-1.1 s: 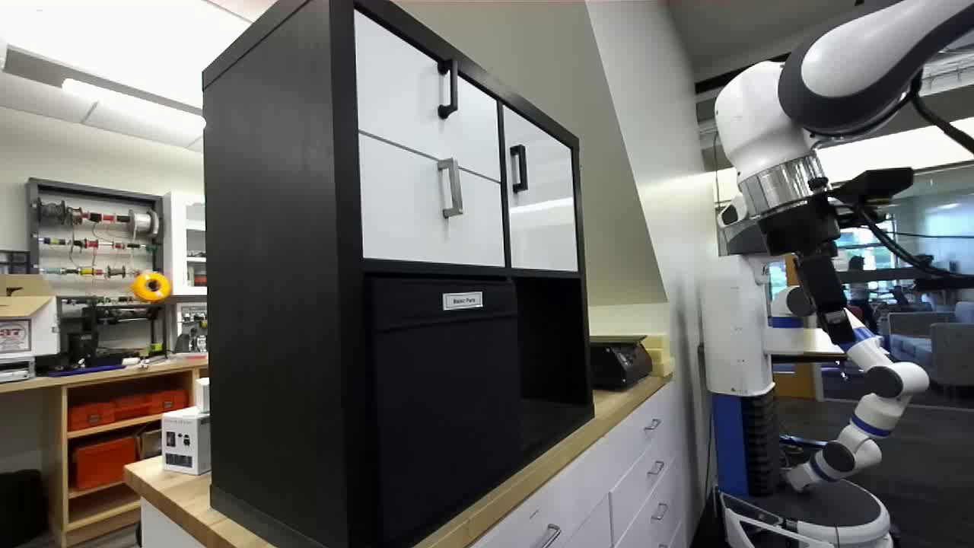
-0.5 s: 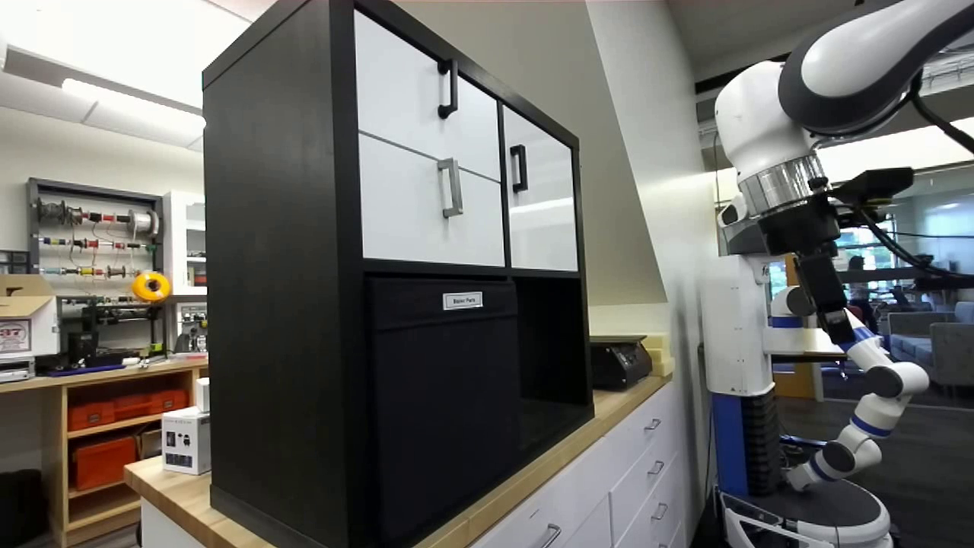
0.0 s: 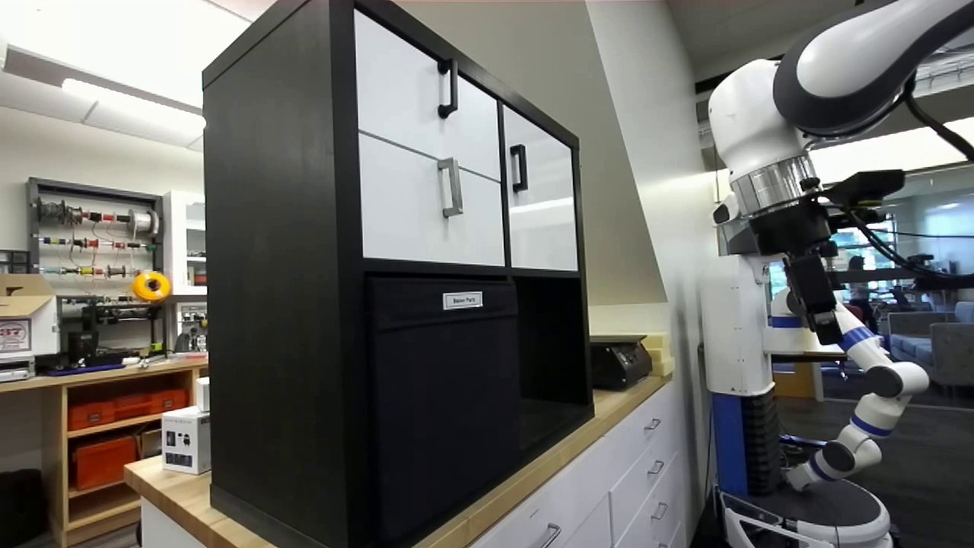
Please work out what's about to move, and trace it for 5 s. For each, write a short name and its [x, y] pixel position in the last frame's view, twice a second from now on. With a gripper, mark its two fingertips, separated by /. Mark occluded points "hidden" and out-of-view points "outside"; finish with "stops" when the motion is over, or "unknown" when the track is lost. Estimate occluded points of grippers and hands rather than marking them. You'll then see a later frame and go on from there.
gripper: [820, 330]/[831, 343] [755, 327]/[762, 342] [686, 318]/[689, 333] [644, 306]/[653, 323] [634, 305]/[644, 322] [633, 305]/[643, 322] [599, 291]/[609, 310] [559, 283]/[570, 306] [531, 276]/[543, 302] [512, 266]/[524, 293] [493, 264]/[506, 294]

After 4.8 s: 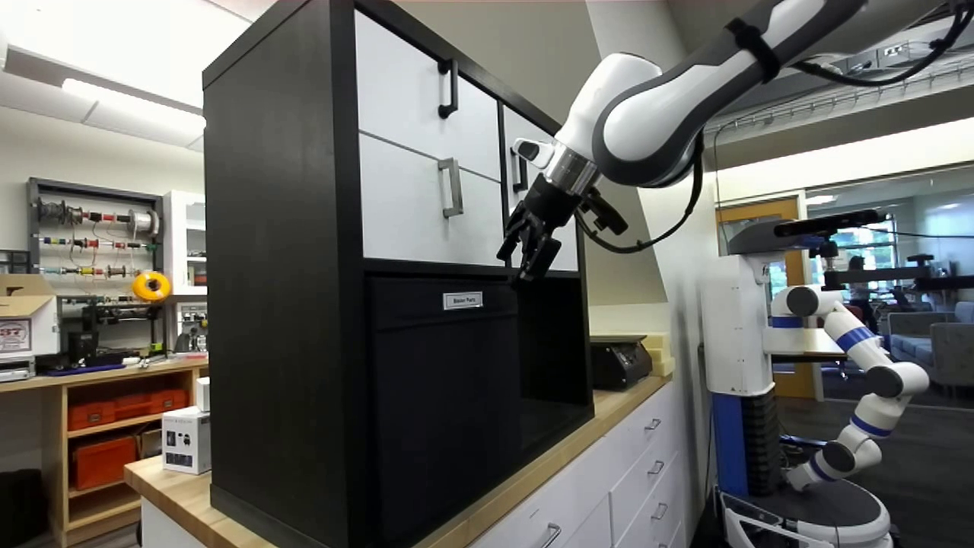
black fabric storage bin: [423, 400] [423, 400] [423, 400] [423, 400] [428, 400] [442, 401] [457, 402] [471, 403] [477, 405] stops
gripper: [501, 260]/[514, 288] [485, 283]/[500, 314] [480, 293]/[488, 316] [483, 300]/[487, 308] [492, 301]/[496, 308] [510, 301]/[514, 307] [542, 302]/[547, 308] [563, 303]/[569, 309] [576, 303]/[582, 310] [584, 304]/[591, 311] [585, 294]/[604, 313]

